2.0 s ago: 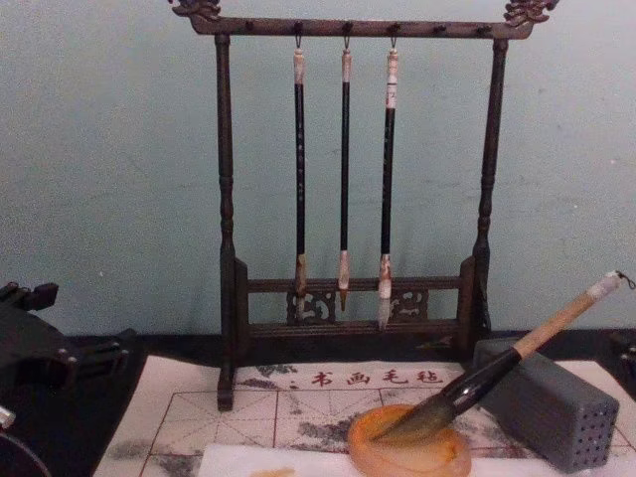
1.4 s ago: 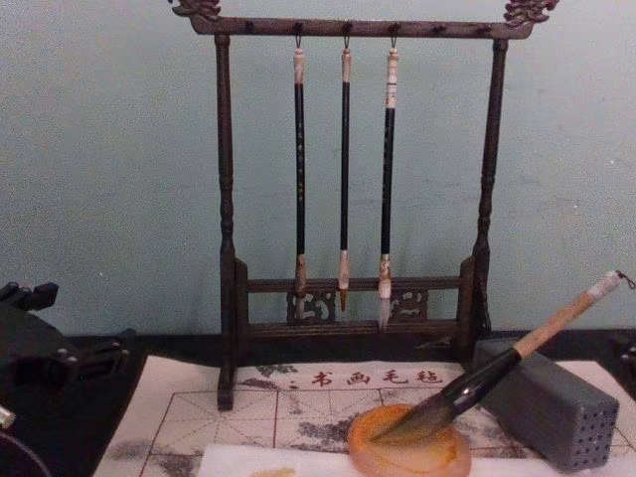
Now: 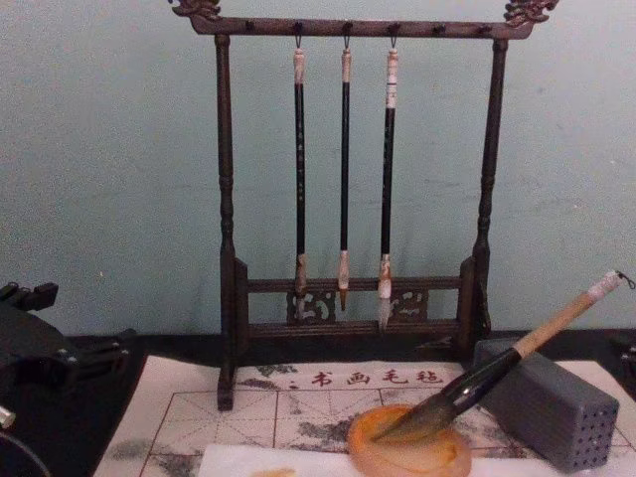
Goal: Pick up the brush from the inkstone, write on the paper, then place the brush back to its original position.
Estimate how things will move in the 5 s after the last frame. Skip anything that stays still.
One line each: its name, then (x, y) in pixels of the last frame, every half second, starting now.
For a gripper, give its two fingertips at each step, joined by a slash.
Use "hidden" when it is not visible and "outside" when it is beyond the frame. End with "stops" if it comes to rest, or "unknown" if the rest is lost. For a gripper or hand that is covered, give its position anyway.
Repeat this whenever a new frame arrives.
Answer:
right gripper: (611, 346)/(634, 346) (611, 346)/(634, 346) (611, 346)/(634, 346) (601, 335)/(634, 345) (591, 324)/(634, 344) (574, 310)/(633, 343) (554, 298)/(620, 345) (534, 291)/(605, 352) (525, 289)/(599, 357) (524, 289)/(595, 354) (531, 297)/(584, 345)

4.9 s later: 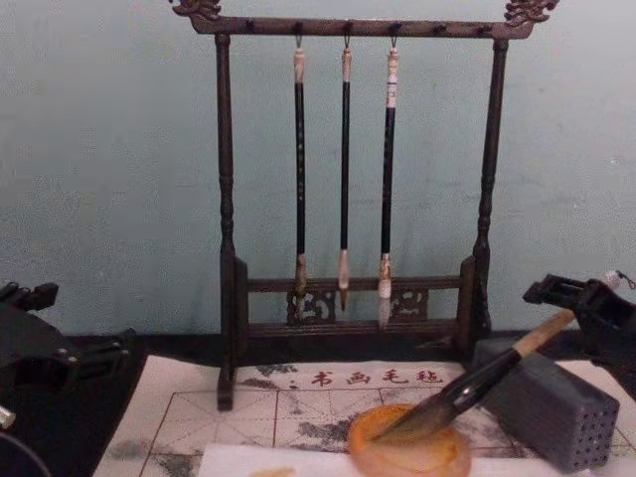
large calligraphy brush with wooden handle: (494, 364) (494, 363) (495, 357) (498, 338) (501, 319) (508, 294) (518, 287) (525, 292) (540, 266) (575, 269) (593, 301)
right gripper: (529, 294)/(588, 349) (538, 306)/(568, 330) (543, 305)/(557, 315) (542, 280)/(555, 288) (541, 255)/(553, 262) (539, 225)/(551, 231) (540, 219)/(552, 223) (544, 225)/(555, 230) (559, 196)/(571, 201) (587, 196)/(599, 201) (601, 230)/(613, 234)

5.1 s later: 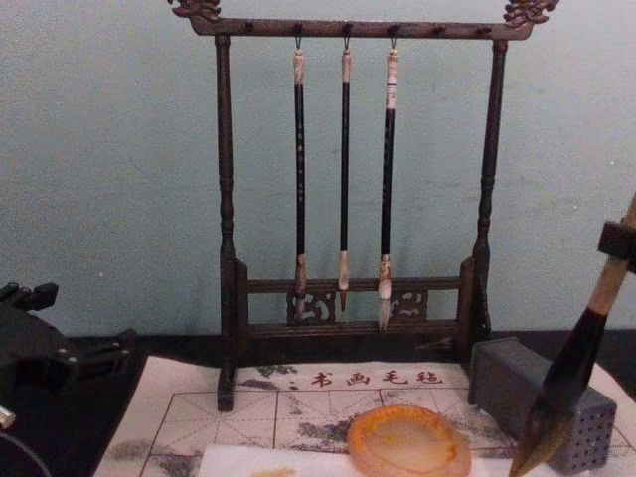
large calligraphy brush with wooden handle: (596, 309) (588, 329) (579, 331) (570, 332) (572, 336) (583, 337) (594, 339) (604, 340) (610, 342) (613, 346) (619, 352)
right gripper: (603, 237)/(615, 241) (592, 257)/(604, 261) (582, 260)/(594, 264) (572, 262)/(585, 266) (574, 266)/(586, 270) (584, 267)/(596, 271) (594, 269)/(606, 272) (605, 270)/(617, 274) (612, 271)/(624, 275) (614, 275)/(626, 279) (619, 280)/(631, 284)

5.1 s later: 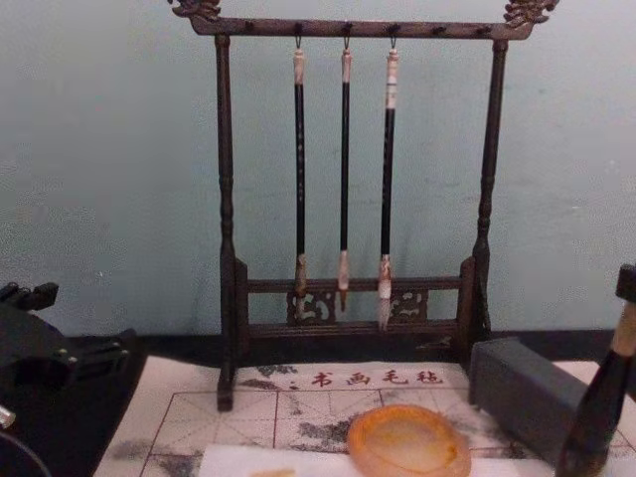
large calligraphy brush with wooden handle: (621, 353) (629, 359) (633, 281) (604, 249) (534, 272) (514, 300) (503, 324) (495, 340) (492, 348) (490, 352) (491, 356)
right gripper: (620, 281)/(632, 285) (629, 286)/(634, 290) outside (621, 171)/(633, 177) (567, 192)/(579, 199) (555, 232)/(566, 241) (548, 261)/(560, 271) (540, 280)/(554, 291) (538, 291)/(553, 303) (535, 296)/(551, 308) (531, 292)/(561, 319)

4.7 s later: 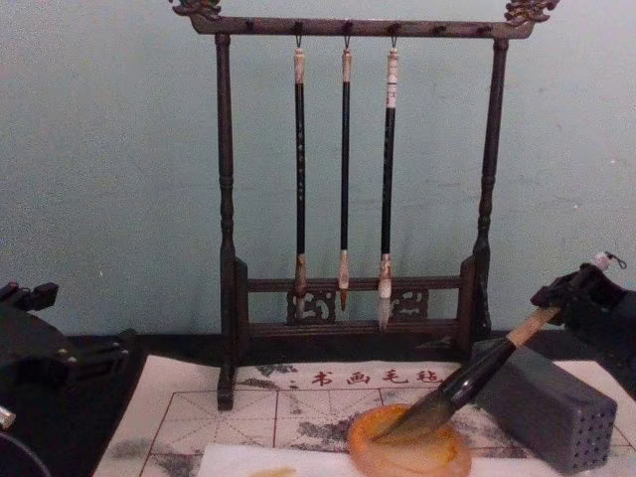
right gripper: (535, 297)/(551, 310) (528, 288)/(568, 326) (522, 279)/(584, 337) (524, 275)/(597, 344) (553, 288)/(617, 346) (584, 315)/(634, 344) (576, 359)/(634, 356) (565, 405)/(634, 377) (566, 403)/(634, 376) stops

